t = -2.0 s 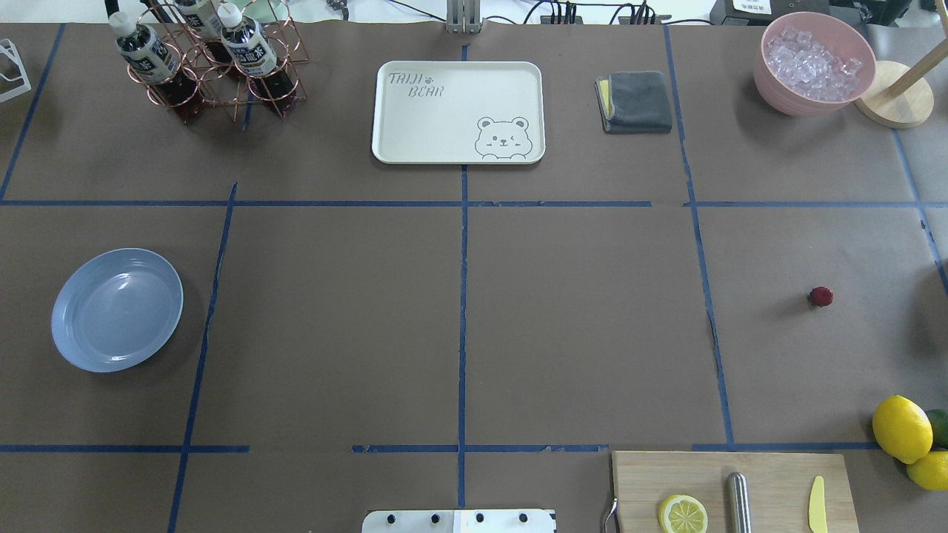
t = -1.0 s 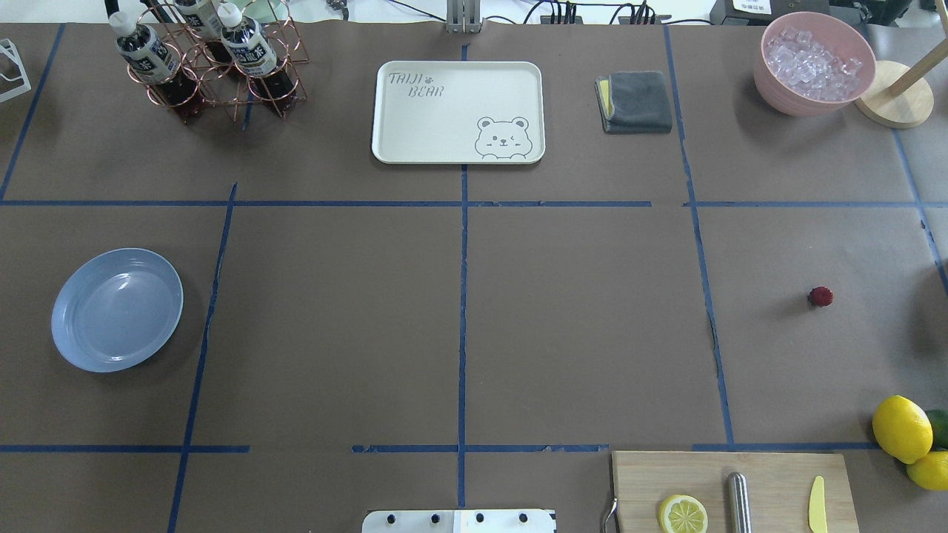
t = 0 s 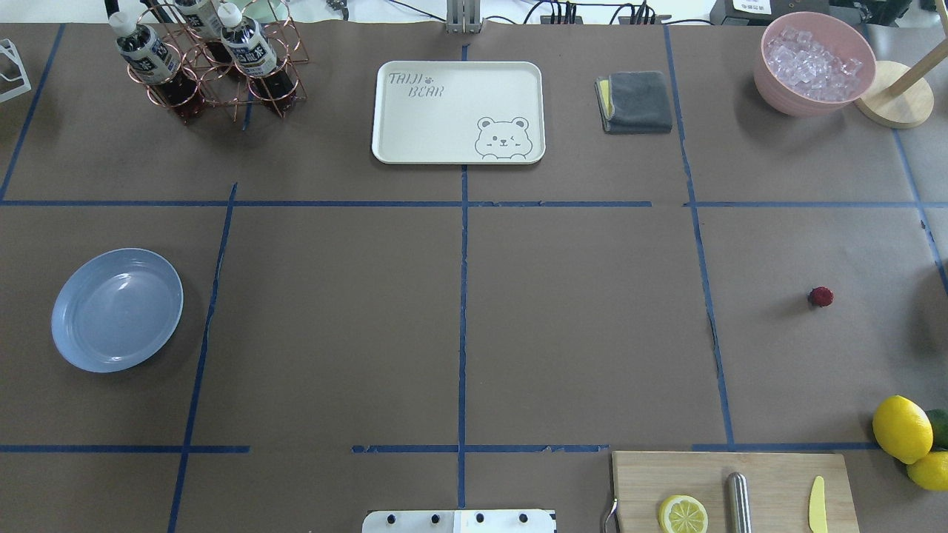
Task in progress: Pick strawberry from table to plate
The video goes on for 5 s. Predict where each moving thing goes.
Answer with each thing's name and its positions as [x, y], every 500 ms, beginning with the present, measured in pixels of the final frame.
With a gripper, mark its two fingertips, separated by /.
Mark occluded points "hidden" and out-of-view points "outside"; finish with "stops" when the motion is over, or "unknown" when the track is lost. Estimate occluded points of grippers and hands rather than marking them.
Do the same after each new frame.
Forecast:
blue plate: [117, 309] [117, 309] [117, 309] [117, 309] [117, 309] [140, 299] [163, 281] [242, 251] [452, 292] [465, 298] [464, 300]
robot's left gripper: outside outside/[6, 249] [26, 261]/[62, 278] [55, 277]/[89, 293] [65, 284]/[90, 296] [85, 287]/[88, 289] [131, 253]/[134, 253] [257, 249]/[259, 248] [391, 290]/[394, 290] [409, 298]/[412, 298] [407, 300]/[410, 300]
robot's right gripper: outside [947, 236]/outside [943, 238]/outside [939, 240]/outside [939, 239]/outside [938, 239]/outside [938, 238]/outside [936, 236]/outside [930, 232]/outside [913, 227]/outside [911, 226]/outside

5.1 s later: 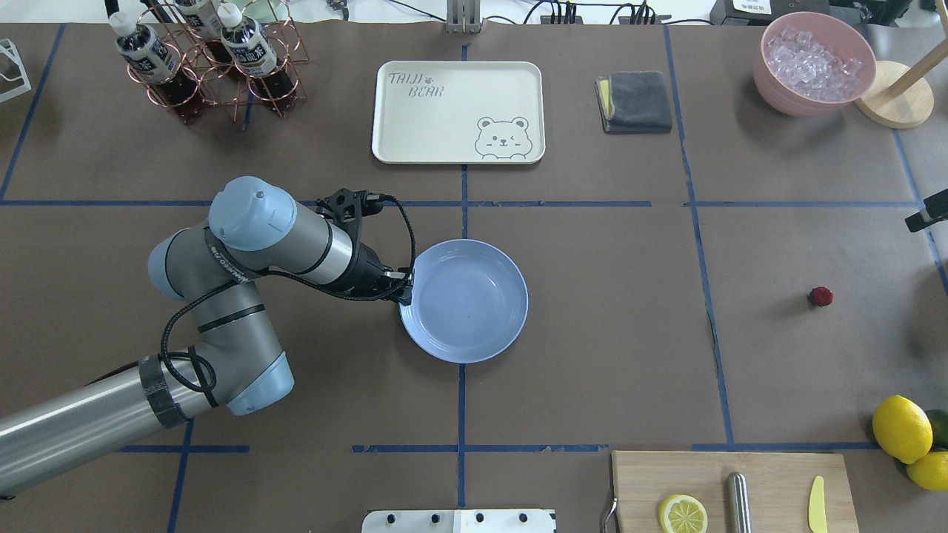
red strawberry: [821, 298] [821, 298] [821, 298] [821, 298] [821, 298] [821, 298] [821, 298] [821, 298] [816, 294] [799, 282] [689, 282]
robot's left gripper: [407, 301]/[410, 300] [407, 304]/[409, 304] [399, 303]/[418, 301] [385, 299]/[429, 296] [389, 298]/[434, 292] [390, 297]/[436, 291] [390, 297]/[437, 291] [390, 297]/[437, 291] [390, 297]/[437, 291] [388, 294]/[435, 288] [333, 282]/[379, 274]
robot's right gripper: [910, 227]/outside [906, 227]/outside [903, 226]/[947, 225] [877, 232]/[921, 230] [821, 275]/[873, 270] [799, 297]/[849, 292] [792, 293]/[838, 288] [800, 296]/[831, 293] [806, 296]/[824, 295] [787, 283]/[804, 281] [673, 268]/[691, 272]

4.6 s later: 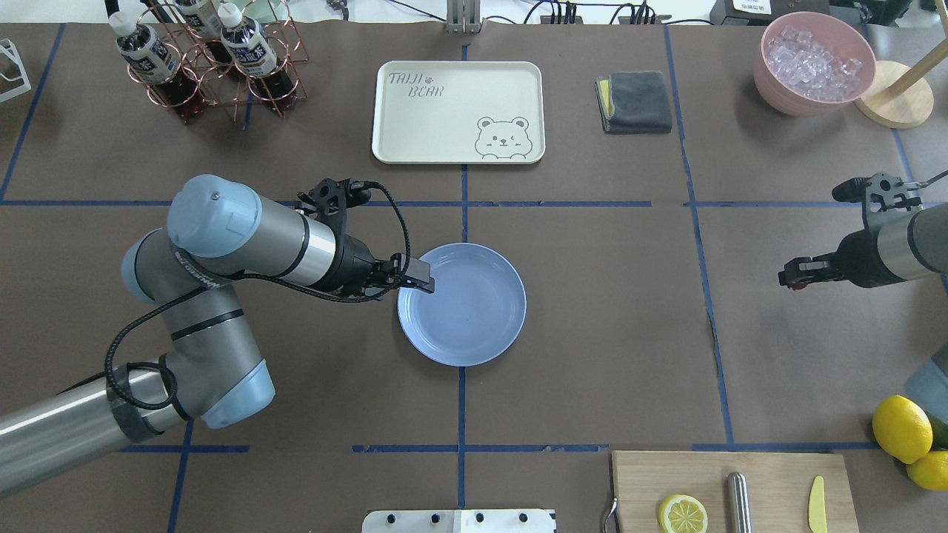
red strawberry: [797, 280] [672, 282] [548, 290] [478, 301] hidden hidden hidden [474, 308] stops
robot's left gripper: [384, 293]/[431, 287] [323, 280]/[369, 272] [292, 272]/[338, 262] [285, 268]/[331, 257] [286, 266]/[331, 255] [285, 266]/[331, 256] [285, 267]/[331, 256] [282, 267]/[328, 256] [229, 257]/[275, 248] [100, 234]/[148, 241] outside/[0, 232]
robot's right gripper: [777, 278]/[795, 278] [650, 271]/[667, 276] [509, 293]/[529, 300] [461, 301]/[480, 307] [454, 301]/[472, 308] [455, 305]/[473, 311] [446, 298]/[484, 311] [436, 282]/[489, 300] [537, 271]/[594, 287] [700, 253]/[761, 257] [881, 221]/[942, 216]

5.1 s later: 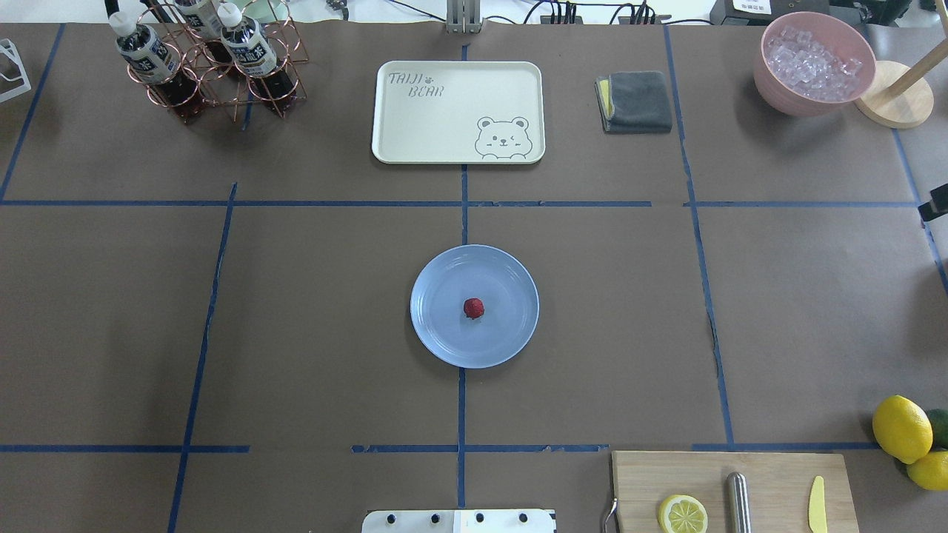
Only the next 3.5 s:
robot's right gripper: [924, 215]/outside outside outside outside outside outside outside outside

